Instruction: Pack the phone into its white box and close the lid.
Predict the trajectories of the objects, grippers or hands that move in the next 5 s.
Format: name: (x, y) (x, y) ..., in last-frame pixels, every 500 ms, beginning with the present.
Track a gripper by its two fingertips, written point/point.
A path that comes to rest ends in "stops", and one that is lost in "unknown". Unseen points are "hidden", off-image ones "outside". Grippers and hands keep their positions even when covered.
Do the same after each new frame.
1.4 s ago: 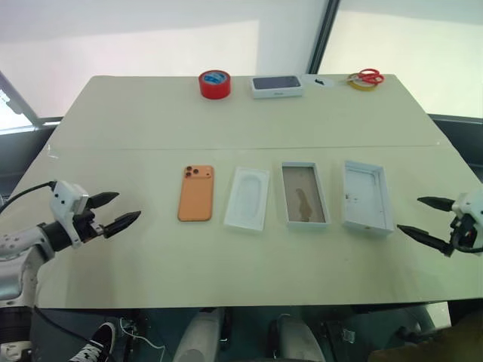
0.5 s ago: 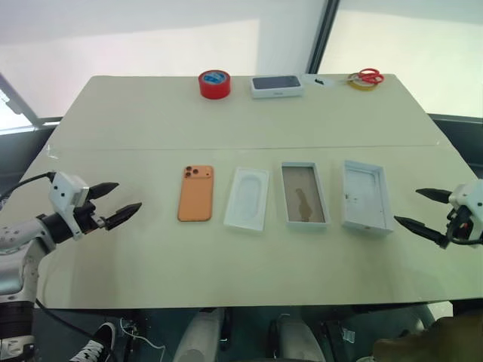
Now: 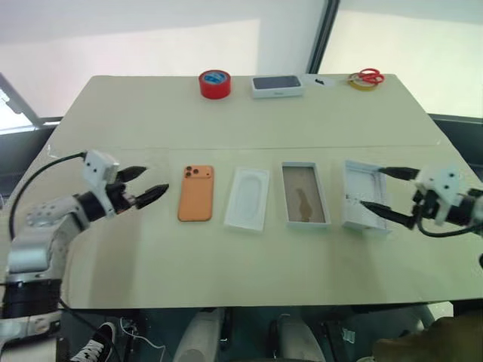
white insert tray: (248, 199) (248, 199) (248, 199) (252, 198) (245, 182) (242, 155) (246, 161) (259, 179) (268, 188) (273, 193) (269, 192)
white box base: (305, 195) (305, 195) (305, 195) (305, 195) (305, 195) (278, 193) (268, 194) (269, 195) (269, 195) (269, 195) (265, 195)
left gripper: (147, 168)/(169, 185) (181, 177)/(195, 189) (216, 186)/(220, 193) (241, 195)/(239, 197) (233, 180)/(231, 182) (229, 156)/(227, 158) (233, 163)/(231, 165) (245, 180)/(244, 182) (256, 185)/(255, 189) (261, 182)/(257, 188) (228, 176)/(226, 184)
right gripper: (377, 170)/(359, 201) (357, 170)/(340, 203) (336, 170)/(321, 204) (318, 171)/(306, 206) (303, 206)/(302, 229) (275, 218)/(274, 226) (273, 205)/(271, 225) (299, 187)/(294, 208) (305, 182)/(298, 203) (299, 181)/(293, 198) (277, 185)/(277, 187)

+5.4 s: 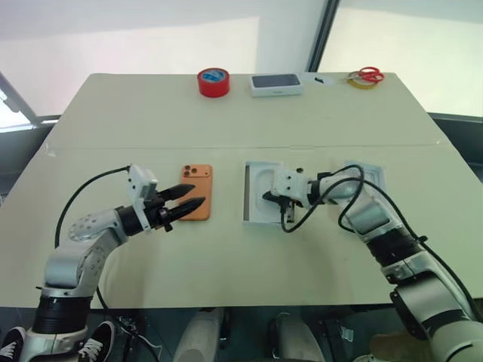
orange phone: (195, 192) (192, 193) (189, 194) (189, 194) (192, 194) (193, 192) (194, 191) (197, 188) (199, 185) stops
white insert tray: (266, 192) (260, 192) stops
left gripper: (195, 186)/(205, 198) (193, 186)/(204, 197) (181, 185)/(191, 191) (177, 191)/(177, 196) (182, 192)/(178, 197) (195, 192)/(189, 197) (200, 192)/(195, 196) (200, 191)/(195, 194) stops
right gripper: (263, 195)/(263, 197) (251, 194)/(251, 196) (241, 185)/(241, 187) (222, 193)/(222, 195) (211, 196)/(211, 198) (209, 196)/(209, 198) (215, 198)/(216, 204) (231, 203)/(232, 219) (247, 207)/(248, 233) (252, 214)/(254, 232) (254, 220)/(254, 225)

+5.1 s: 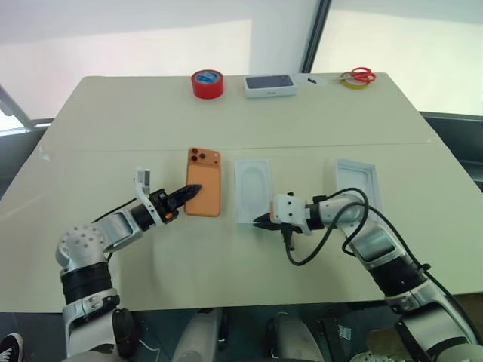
orange phone: (203, 182) (207, 171) (217, 186) (241, 198) (241, 200) (241, 201) (277, 199) (299, 202) (296, 201) (293, 201) (290, 200)
white insert tray: (254, 192) (238, 201) (241, 201) (241, 201) (241, 201) (241, 201) (277, 200) (299, 203) (296, 202) (293, 201) (290, 201)
white box base: (254, 194) (238, 203) (241, 204) (241, 204) (241, 204) (241, 204) (277, 202) (300, 204) (297, 204) (294, 203) (291, 203)
white box lid with phone picture: (358, 194) (358, 194) (366, 197) (366, 197) (366, 197) (366, 197) (376, 200) (378, 201) (380, 199) stops
left gripper: (202, 186)/(198, 189) (205, 176)/(202, 179) (216, 189)/(212, 192) (235, 188)/(229, 195) (210, 185)/(205, 190) (218, 199)/(217, 202) (257, 200)/(256, 202) (278, 204)/(277, 205) (250, 198)/(249, 200) (227, 188)/(231, 206) (205, 177)/(212, 211)
right gripper: (253, 220)/(253, 225) (234, 229)/(233, 234) (268, 182)/(263, 215) (284, 182)/(278, 213) (281, 185)/(276, 208) (274, 197)/(273, 203) (300, 199)/(300, 201) (319, 201)/(319, 204) (348, 213)/(348, 216) (346, 209)/(346, 212) (343, 205)/(344, 208)

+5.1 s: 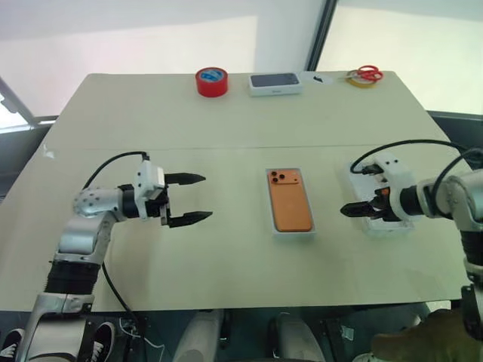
white box lid with phone picture: (379, 197) (374, 195) (330, 166) (263, 166) (232, 189) (256, 193) (283, 196) (281, 200) (285, 199) (291, 199) (295, 198)
left gripper: (206, 179)/(213, 213) (208, 183)/(216, 219) (208, 176)/(219, 210) (210, 178)/(213, 190) (225, 195)/(225, 198) (250, 198)/(250, 201) (276, 198)/(276, 200) (246, 204)/(246, 207) (261, 204)/(261, 205) (267, 201)/(267, 204) (271, 200)/(271, 202)
right gripper: (340, 209)/(342, 212) (341, 204)/(341, 207) (317, 174)/(318, 176) (258, 174)/(258, 176) (232, 197)/(232, 199) (252, 193)/(253, 195) (303, 198)/(303, 201) (309, 188)/(309, 190) (304, 189)/(304, 192) (312, 194)/(312, 196) (316, 195)/(316, 198)

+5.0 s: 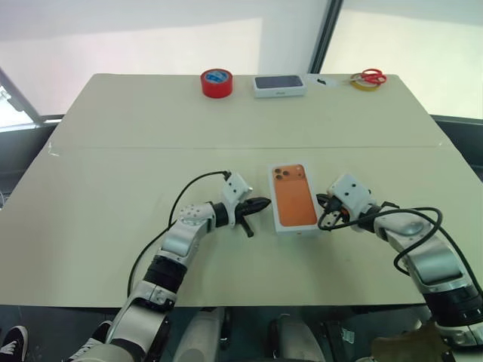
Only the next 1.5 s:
left gripper: (271, 200)/(271, 202) (275, 201)/(274, 203) (269, 195)/(274, 203) (265, 188)/(278, 204)
right gripper: (316, 195)/(316, 198) (320, 199)/(320, 201) (322, 198)/(316, 208) (324, 197)/(311, 216)

